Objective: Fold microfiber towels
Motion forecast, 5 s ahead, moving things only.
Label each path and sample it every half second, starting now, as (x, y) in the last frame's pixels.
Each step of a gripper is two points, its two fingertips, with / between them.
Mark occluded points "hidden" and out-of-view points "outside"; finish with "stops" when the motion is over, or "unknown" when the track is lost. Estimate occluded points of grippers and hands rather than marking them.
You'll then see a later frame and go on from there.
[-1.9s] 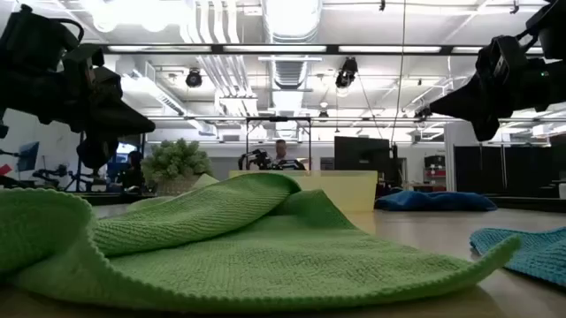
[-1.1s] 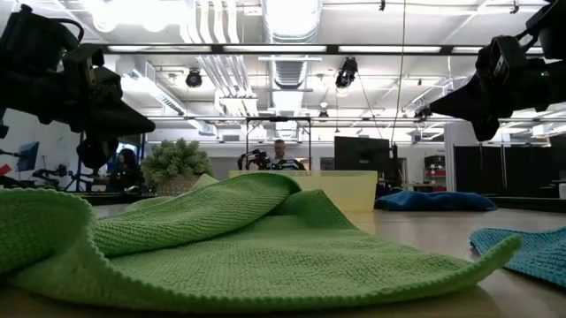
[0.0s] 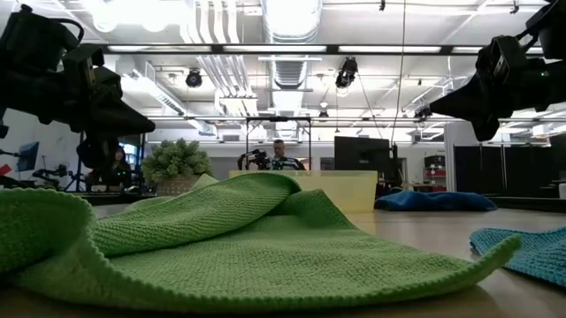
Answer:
green microfiber towel: (234, 247) (234, 247) (234, 247) (234, 247) (234, 247) (234, 247) (234, 247) (234, 247) (235, 239) (238, 200) (241, 160)
robot's left gripper: (151, 141)/(151, 141) (151, 141)/(151, 141) (163, 107)/(163, 107) outside outside outside outside outside outside outside outside
robot's right gripper: (429, 109)/(429, 109) (429, 108)/(429, 108) (448, 10)/(448, 10) outside outside outside outside outside (488, 187)/(409, 190) (503, 292)/(467, 279) (417, 37)/(417, 37)

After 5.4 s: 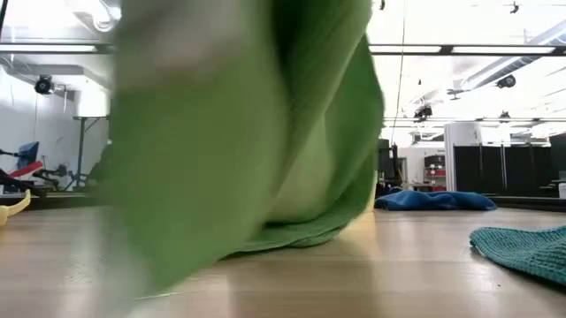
green microfiber towel: (243, 128) (258, 119) (274, 140) (270, 137) (277, 132) (244, 120) (213, 108) (178, 105) (163, 89) (210, 110) (235, 129)
robot's left gripper: outside outside outside (302, 34)/outside (291, 43)/outside (210, 48)/outside (158, 29)/(156, 21) outside outside (175, 17)/(173, 13) (183, 40)/(175, 9)
robot's right gripper: outside outside outside outside outside outside outside (313, 2)/(314, 2) (312, 1)/(312, 1) stops

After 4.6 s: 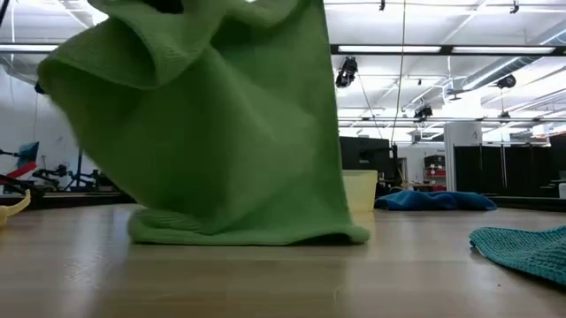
green microfiber towel: (221, 117) (239, 133) (276, 149) (275, 149) (274, 139) (307, 122) (348, 103) (376, 92) (356, 112) (336, 132) (320, 148)
robot's left gripper: (182, 29)/(178, 16) (196, 23)/outside outside outside (291, 9)/outside outside (299, 33)/(312, 14) outside outside (273, 55)/(288, 31) (269, 66)/(283, 46)
robot's right gripper: outside outside (336, 3)/(336, 3) outside outside outside outside outside outside outside outside

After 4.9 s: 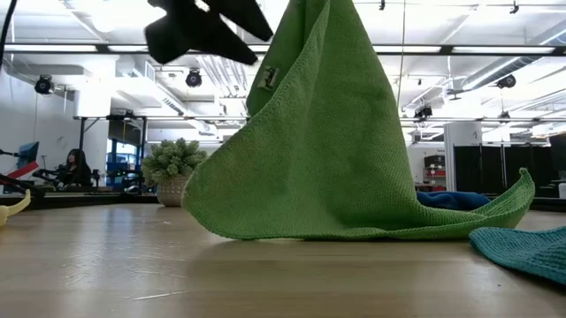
green microfiber towel: (320, 148) (320, 148) (309, 140) (282, 102) (266, 68) (269, 90) (276, 124) (283, 159) (283, 200) (286, 193) (287, 220)
robot's left gripper: (258, 63)/(271, 43) (266, 107)/(278, 97) (223, 68)/(223, 68) outside outside outside outside outside outside (91, 45)/(90, 45) (190, 120)/(190, 120)
robot's right gripper: outside outside outside outside outside outside outside outside outside (429, 24)/(429, 24) (382, 126)/(382, 126)

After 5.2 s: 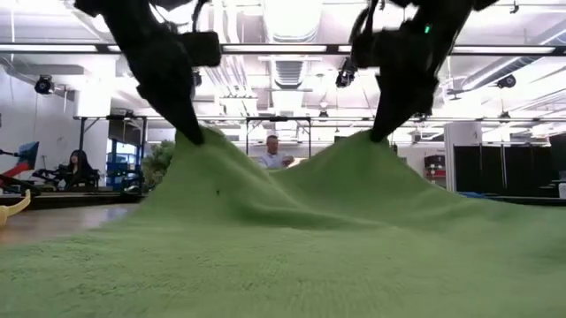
green microfiber towel: (287, 228) (283, 232) (284, 235) (287, 246) stops
robot's left gripper: (201, 143)/(201, 143) (203, 167)/(203, 167) (193, 179)/(193, 179) (190, 163)/(193, 160) (194, 130)/(194, 115) (199, 138)/(200, 120) (192, 133)/(192, 111) (150, 106)/(138, 81) outside outside outside
robot's right gripper: (374, 143)/(374, 143) (369, 167)/(369, 167) (368, 173)/(369, 173) (362, 115)/(366, 121) outside outside outside outside outside/(536, 96) outside/(557, 249) outside/(514, 280)

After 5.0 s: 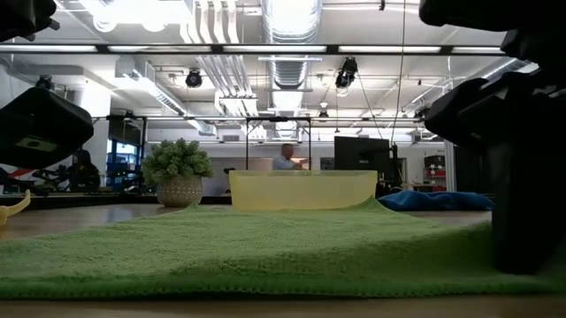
green microfiber towel: (287, 246) (285, 244) (283, 244) (283, 226) (283, 174) (284, 139) (291, 151) (305, 174) (305, 188) (296, 200) (299, 201)
robot's left gripper: outside outside outside outside outside outside (61, 94)/(61, 94) (132, 112)/(132, 112) (158, 124)/(158, 124) (175, 146)/(175, 146) (201, 154)/(201, 154)
robot's right gripper: outside/(514, 280) outside/(536, 291) outside outside outside outside (564, 22)/(564, 22) (492, 86)/(492, 86) (443, 127)/(443, 127) (405, 156)/(405, 156) (396, 167)/(396, 167)

